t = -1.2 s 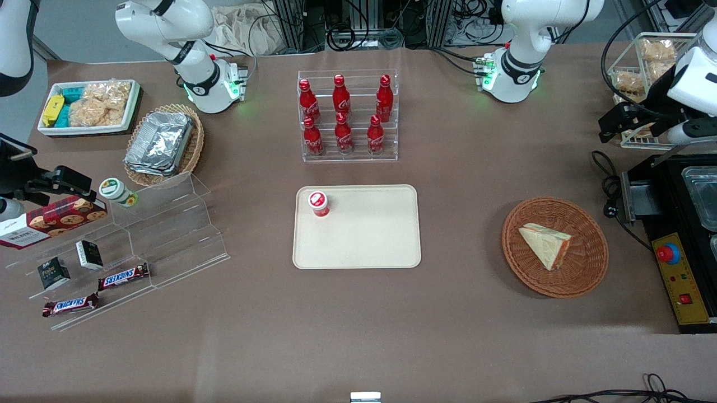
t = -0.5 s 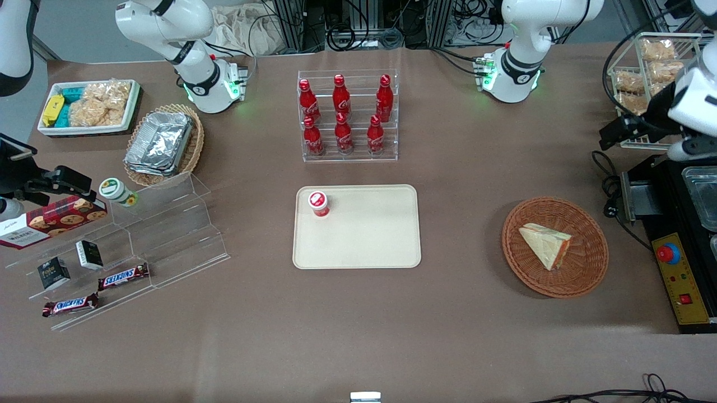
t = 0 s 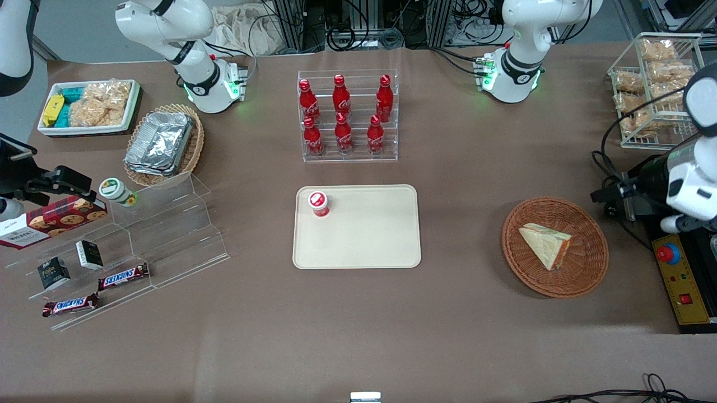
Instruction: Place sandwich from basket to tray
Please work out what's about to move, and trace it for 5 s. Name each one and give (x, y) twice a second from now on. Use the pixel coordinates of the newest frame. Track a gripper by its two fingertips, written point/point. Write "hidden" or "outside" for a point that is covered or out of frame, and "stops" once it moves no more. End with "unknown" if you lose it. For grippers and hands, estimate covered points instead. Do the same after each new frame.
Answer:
triangular wrapped sandwich: (546, 244) (546, 244) (546, 245) (546, 246) (550, 245) (567, 227) (574, 180) (511, 160) hidden hidden hidden
gripper: (597, 203)/(629, 192) (576, 241)/(602, 229) (557, 258)/(579, 244) (552, 255)/(571, 243) (562, 257)/(570, 253) (582, 233)/(591, 230) (580, 183)/(589, 180) (489, 168)/(499, 164) (425, 213)/(433, 210) (402, 226)/(410, 224) (401, 232)/(409, 229)

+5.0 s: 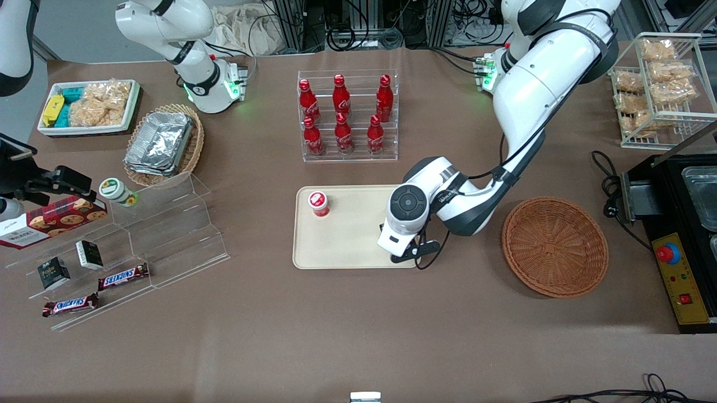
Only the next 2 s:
gripper: (400, 232)/(409, 229) (391, 245)/(418, 231) (438, 257)/(466, 233) (494, 256)/(521, 230) (554, 238)/(590, 218)

